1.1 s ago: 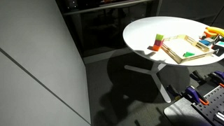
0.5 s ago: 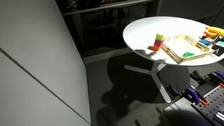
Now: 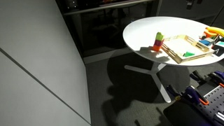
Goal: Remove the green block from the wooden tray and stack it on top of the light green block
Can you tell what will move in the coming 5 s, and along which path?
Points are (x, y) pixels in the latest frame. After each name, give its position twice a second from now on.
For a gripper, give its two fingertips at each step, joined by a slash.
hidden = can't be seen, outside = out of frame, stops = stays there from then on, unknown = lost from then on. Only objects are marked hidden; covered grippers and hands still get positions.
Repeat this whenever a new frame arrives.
green block: (189, 54) (189, 54) (189, 54) (189, 54) (189, 54) (189, 54) (189, 54) (189, 54) (189, 53) (189, 50) (187, 46)
gripper: (199, 4)/(190, 10) (198, 21)/(190, 27) (193, 33)/(185, 38) (192, 35)/(184, 40) (193, 38)/(185, 42) (194, 42)/(186, 47) (196, 47)/(188, 52) (197, 49)/(188, 53) (195, 52)/(189, 55) (195, 51)/(189, 54) (194, 44)/(189, 47)

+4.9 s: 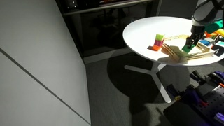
green block: (188, 48) (184, 41) (179, 34) (177, 28) (175, 24) (170, 25) (165, 27) (162, 28) stops
gripper: (194, 46)/(189, 49) (191, 39)/(186, 41) (185, 33)/(180, 36) (183, 26)/(178, 29) (181, 23)/(176, 25) (177, 23)/(172, 25) (170, 27)/(166, 29) (168, 27)/(164, 29) (172, 26)/(165, 30) (174, 24)/(167, 27) (180, 23)/(172, 25)

